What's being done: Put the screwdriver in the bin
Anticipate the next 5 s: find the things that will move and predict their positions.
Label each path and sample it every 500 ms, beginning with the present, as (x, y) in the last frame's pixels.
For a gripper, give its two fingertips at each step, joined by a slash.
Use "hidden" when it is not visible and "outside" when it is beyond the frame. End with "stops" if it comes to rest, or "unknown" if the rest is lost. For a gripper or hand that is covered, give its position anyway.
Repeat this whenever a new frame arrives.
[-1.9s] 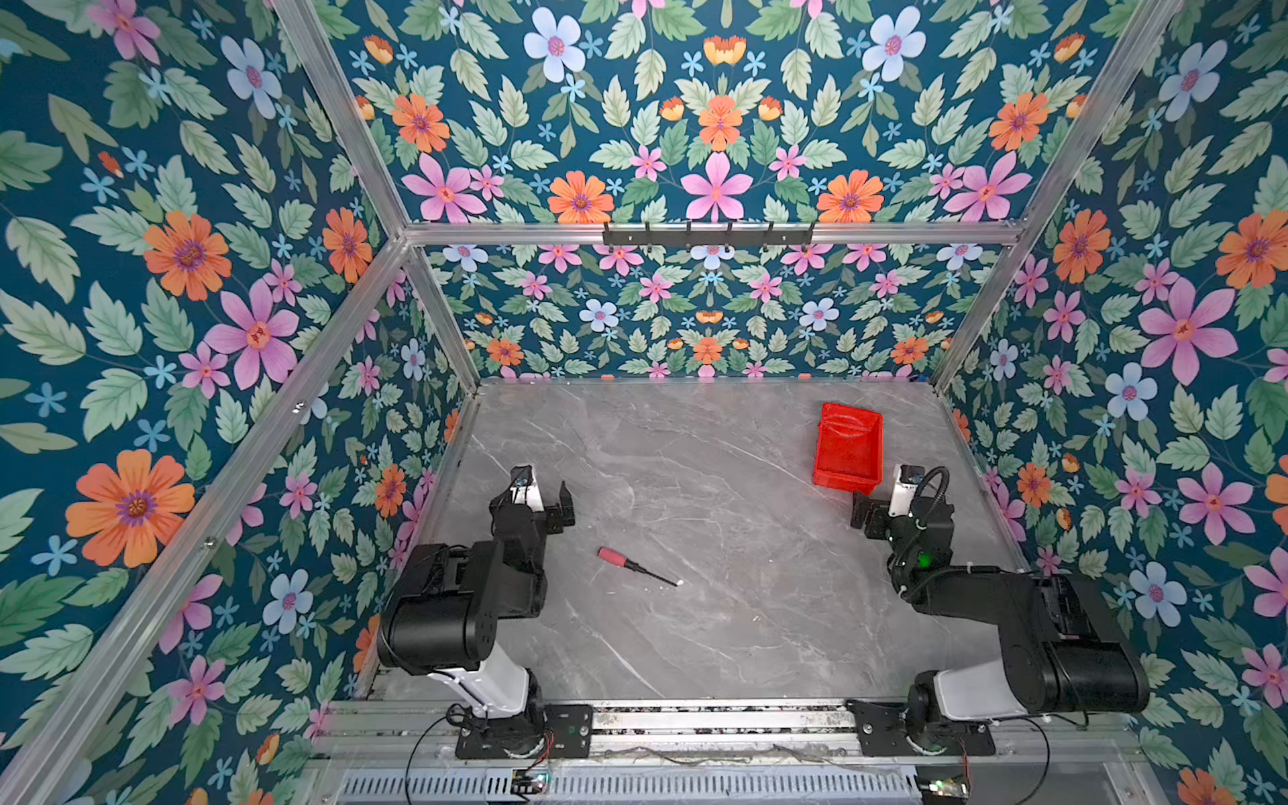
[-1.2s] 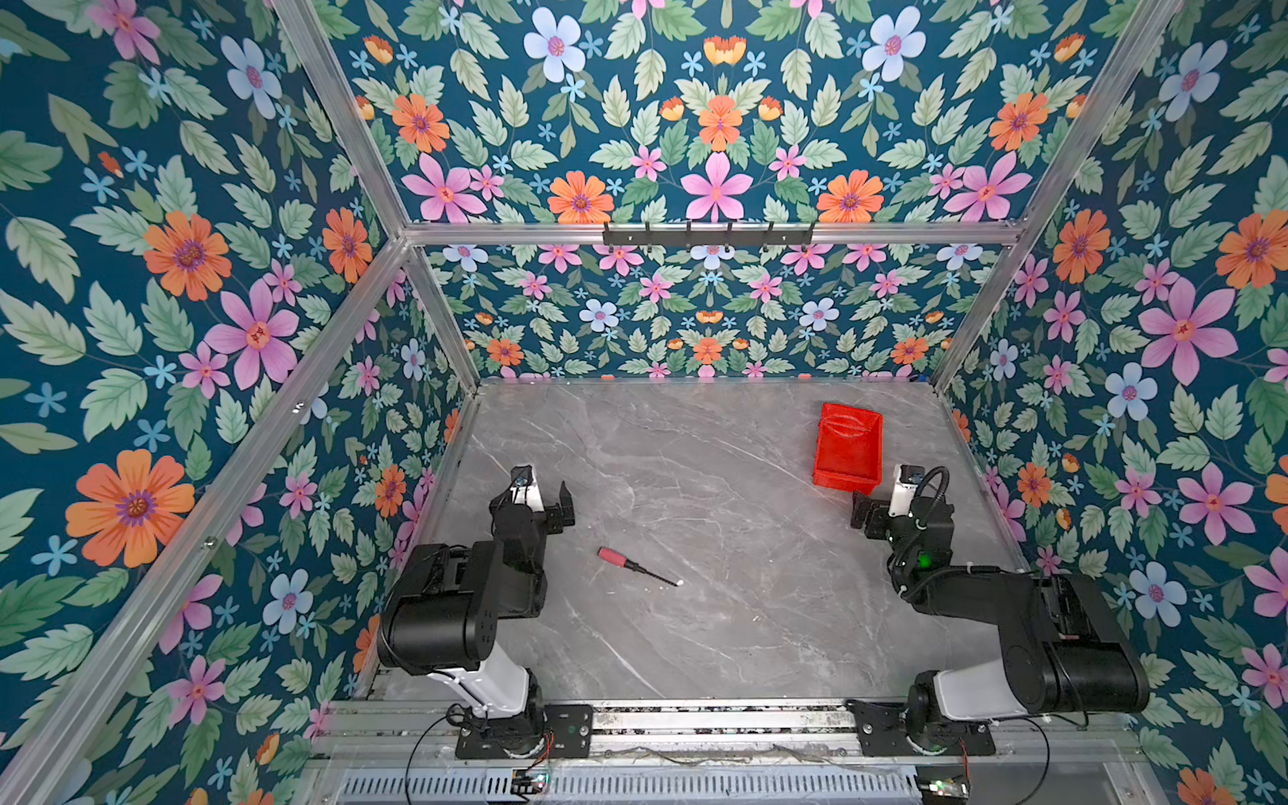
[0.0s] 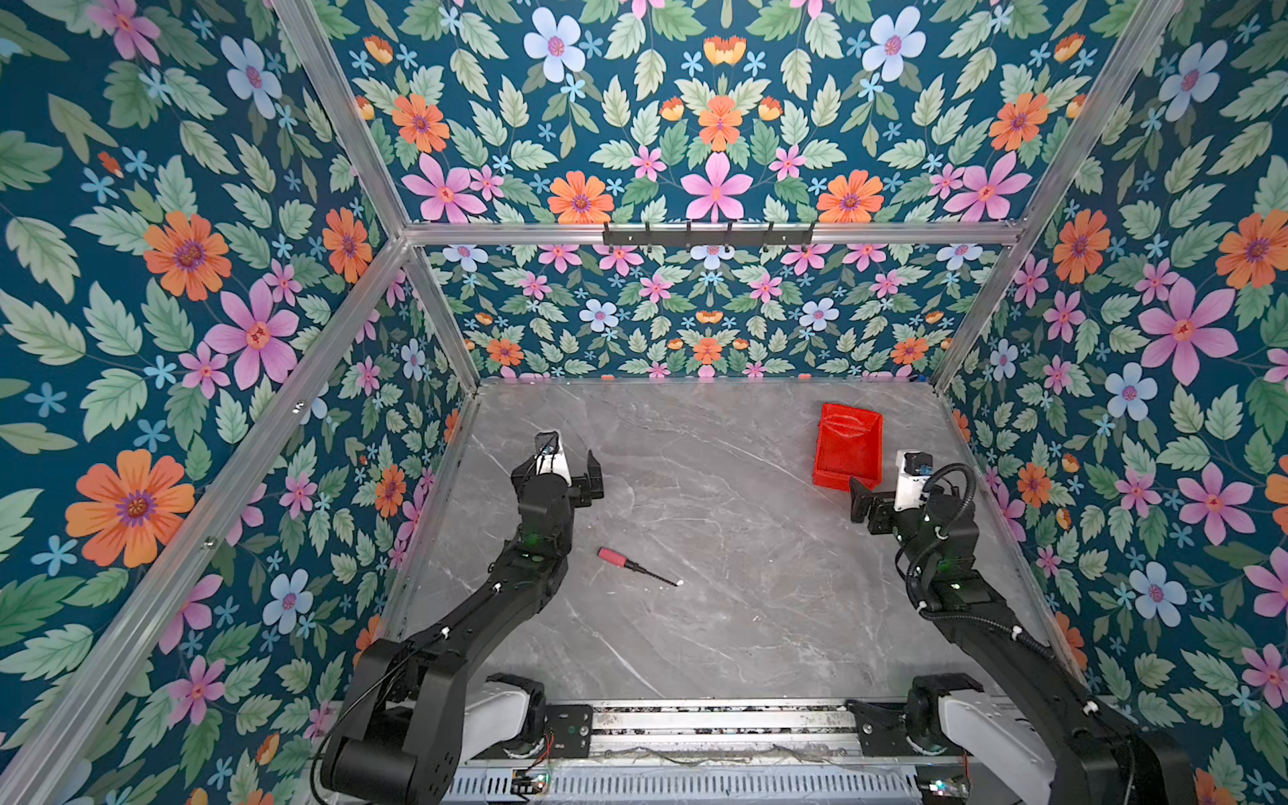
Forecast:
red-handled screwdriver: (632, 566) (632, 566) (632, 566) (632, 566) (632, 566) (633, 566) (637, 545) (642, 513) (662, 479) (692, 458) (698, 457)
left gripper: (535, 455)/(590, 451) (567, 493)/(620, 481) (594, 527)/(633, 494) (599, 567)/(628, 531) (603, 575)/(621, 547) (608, 566)/(617, 552) (612, 540)/(620, 530) (625, 502)/(634, 494) (648, 467)/(656, 463) (680, 437)/(686, 421) (688, 433)/(694, 419)
right gripper: (851, 479)/(906, 483) (793, 517)/(840, 508) (744, 538)/(786, 530) (733, 550)/(775, 538) (729, 552)/(773, 539) (728, 551)/(773, 538) (726, 546)/(770, 533) (717, 516)/(759, 495) (711, 484)/(747, 467) (699, 481)/(728, 473) (695, 475)/(710, 469)

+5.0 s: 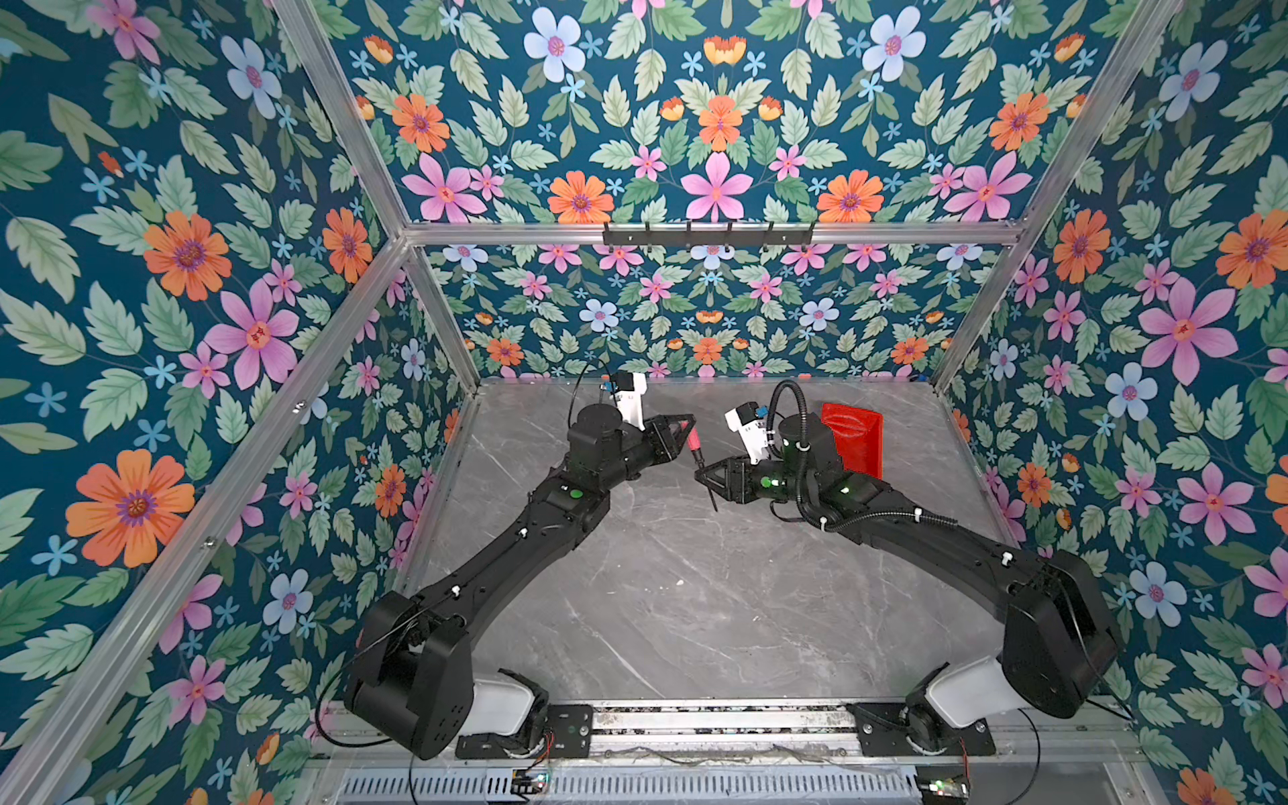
red-handled screwdriver: (698, 457) (698, 459) (722, 447) (777, 427) (830, 424) (849, 428) (844, 433) stops
left gripper: (688, 433)/(694, 419) (684, 445)/(696, 417) (686, 461)/(702, 415) (676, 485)/(696, 435) (705, 511)/(740, 471) (732, 530)/(773, 498) (742, 534)/(784, 504) (738, 533)/(781, 501) (730, 532)/(773, 498) (645, 489)/(691, 469) (563, 479)/(616, 476)
right gripper: (694, 475)/(708, 469) (696, 475)/(704, 471) (718, 465)/(727, 461) (771, 445)/(779, 441) (822, 442)/(830, 439) (839, 443)/(847, 443) (834, 445)/(843, 445) (831, 441)/(845, 440) (831, 436)/(853, 431) (842, 439)/(882, 433) (855, 468)/(902, 467)

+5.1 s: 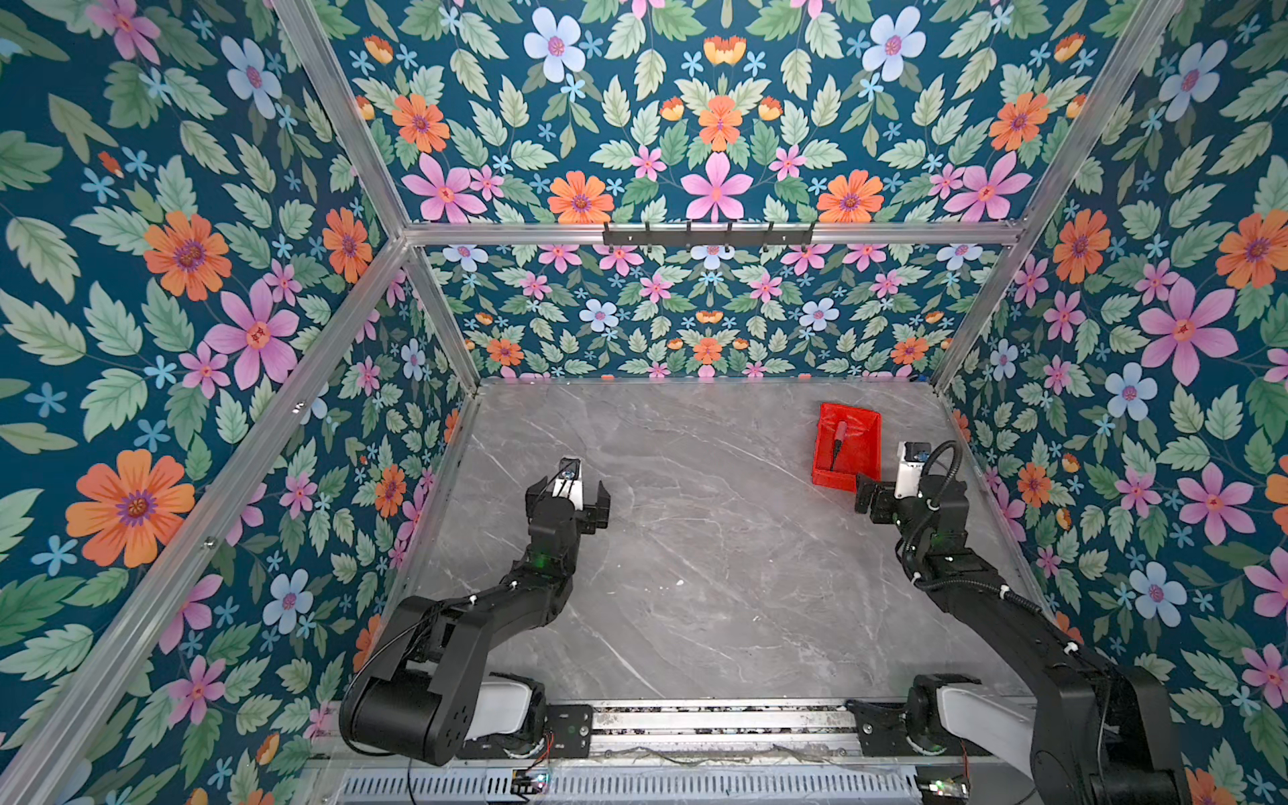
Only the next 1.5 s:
left gripper: (547, 479)/(602, 479) (516, 484)/(567, 479) stops

